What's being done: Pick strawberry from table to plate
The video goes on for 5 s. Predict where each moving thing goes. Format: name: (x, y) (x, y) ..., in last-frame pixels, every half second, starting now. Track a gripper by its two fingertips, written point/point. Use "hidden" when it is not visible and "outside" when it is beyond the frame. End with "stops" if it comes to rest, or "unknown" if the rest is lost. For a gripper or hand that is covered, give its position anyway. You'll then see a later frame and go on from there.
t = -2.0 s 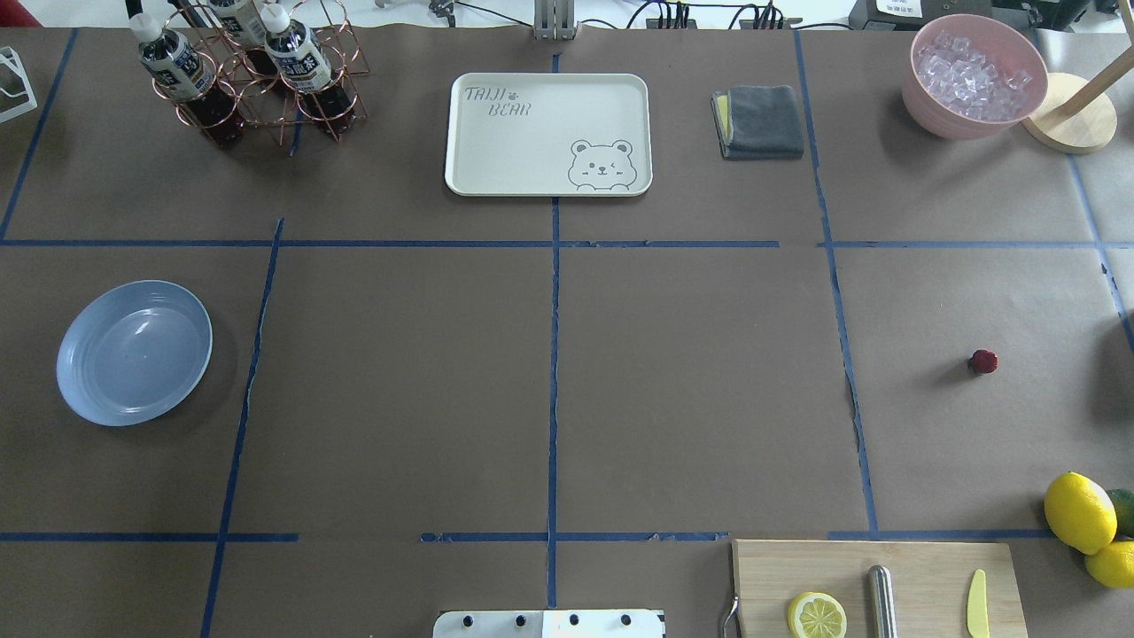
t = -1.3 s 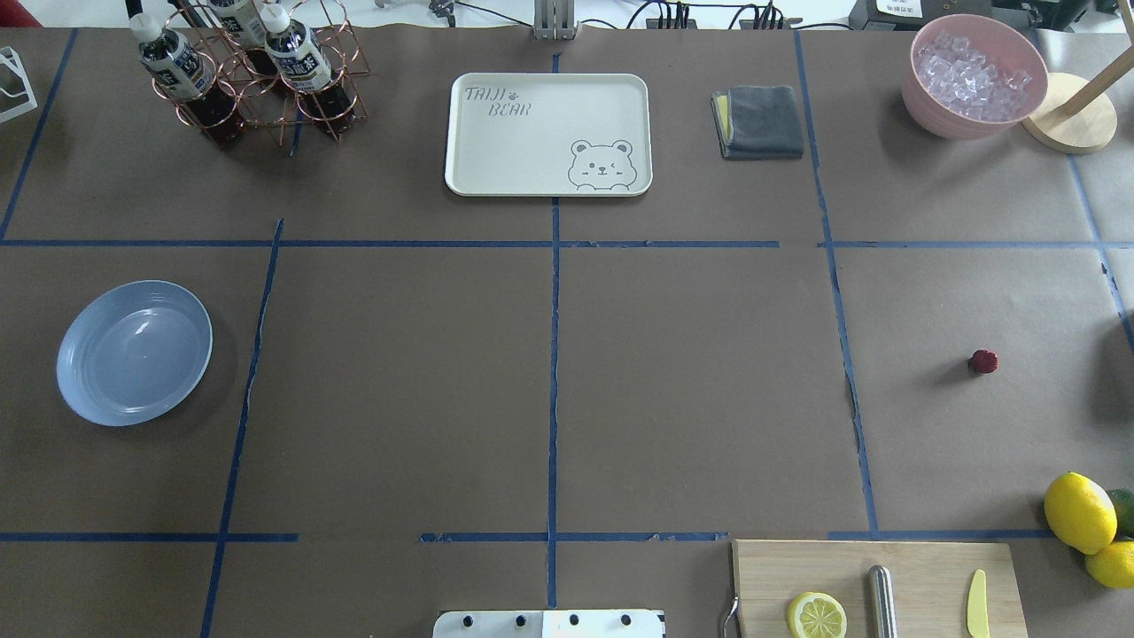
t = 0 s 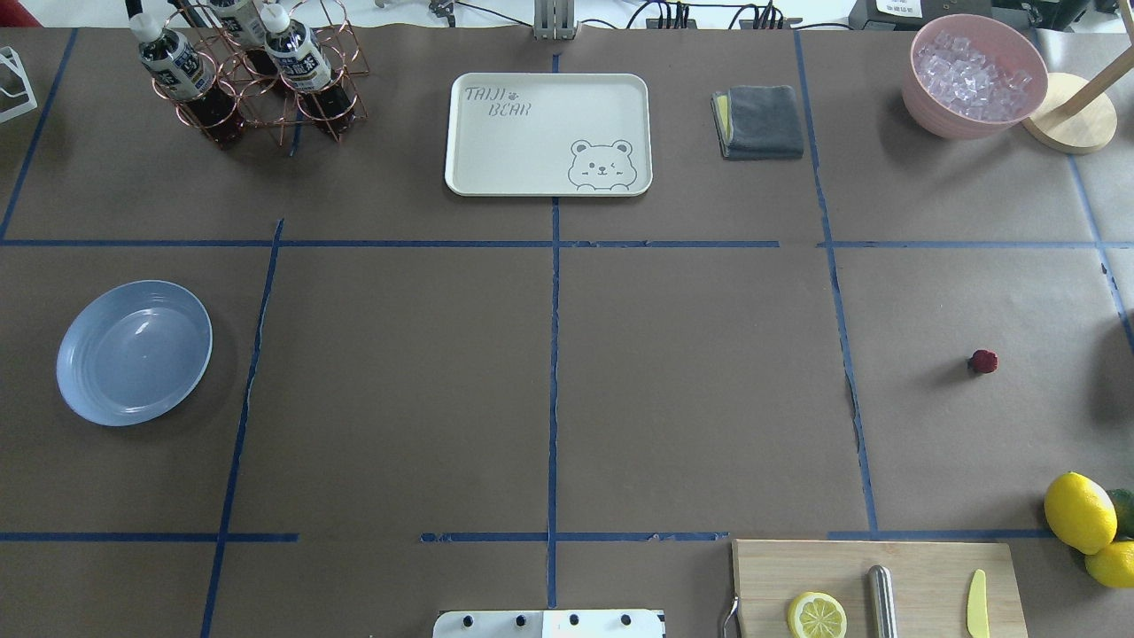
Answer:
blue plate: (135, 353) (135, 353) (135, 353) (135, 353) (141, 354) (187, 345) (341, 317) (521, 324) (555, 357) stops
robot's left gripper: outside outside/(12, 273) (18, 308)/(47, 320) (51, 339)/(79, 349) (69, 351)/(88, 357) (118, 334)/(119, 335) (283, 286)/(286, 286) (448, 319)/(451, 319) (485, 355)/(487, 355) (455, 342)/(487, 343) (230, 206)/(291, 232)

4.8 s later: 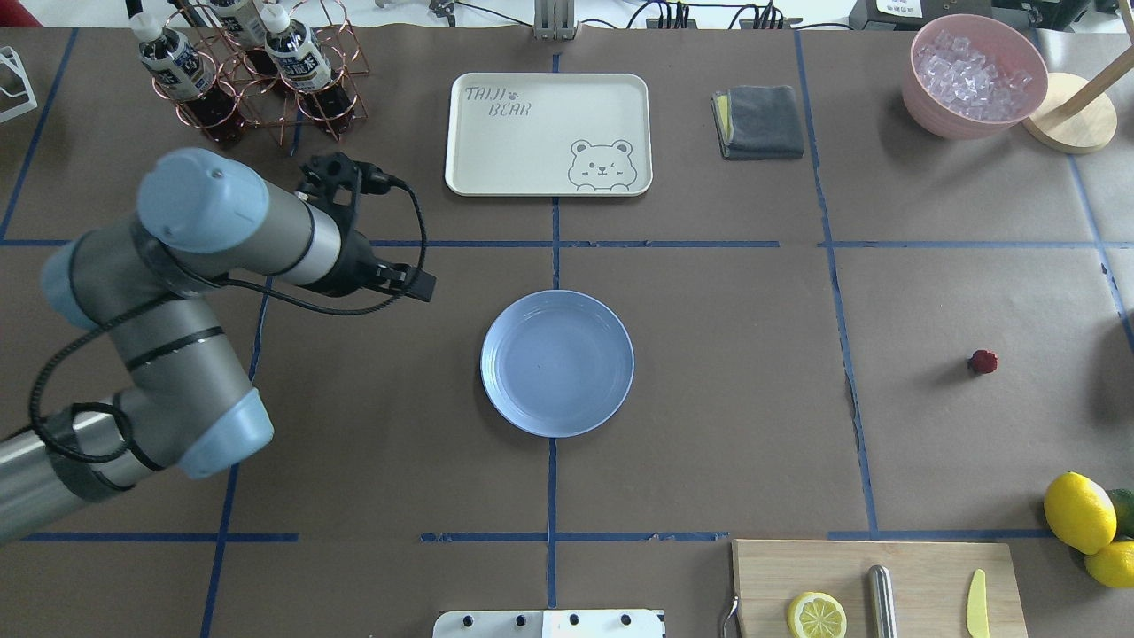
red strawberry: (982, 362) (982, 362) (982, 362) (982, 362) (982, 362) (982, 362) (977, 360) (884, 317) hidden hidden hidden
robot's left gripper: (362, 276)/(418, 290) (26, 156)/(87, 186) outside outside outside stops
robot's right gripper: outside (1118, 195)/outside (1039, 210)/(1098, 194) (974, 262)/(1038, 249) (954, 326)/(1011, 311) (955, 364)/(1008, 348) (959, 368)/(985, 360) (889, 329)/(909, 324) (693, 299)/(715, 297) (565, 339)/(589, 338) (545, 367)/(570, 366)

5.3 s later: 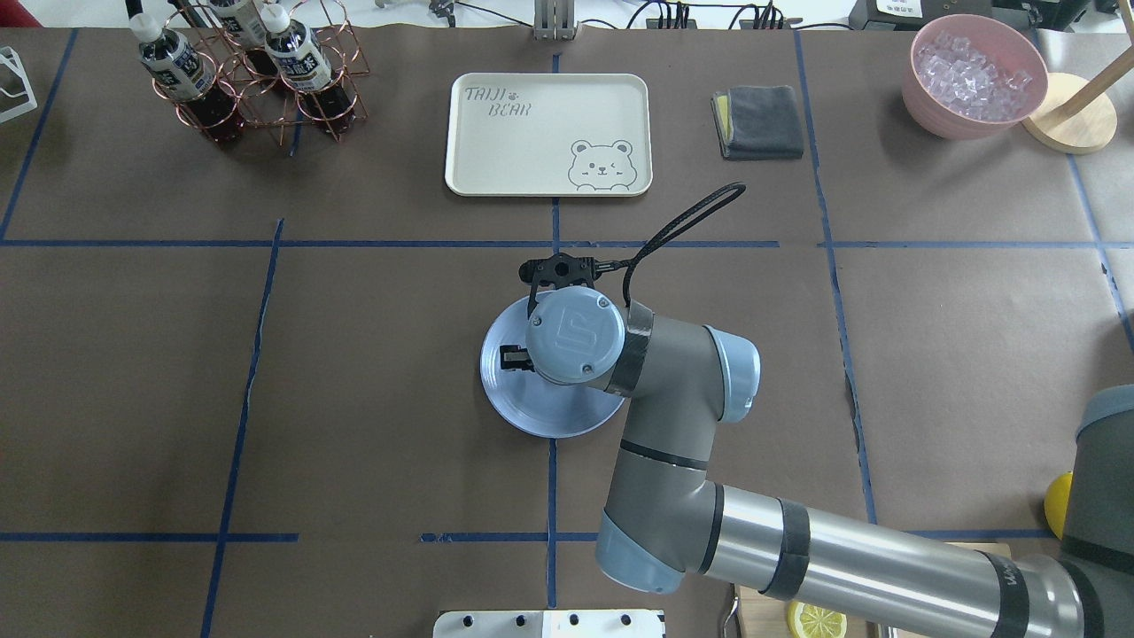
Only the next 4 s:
robot's right gripper: (529, 361)/(583, 358) (578, 277)/(645, 276) (819, 184)/(879, 170) (1059, 209)/(1114, 184) outside outside outside stops

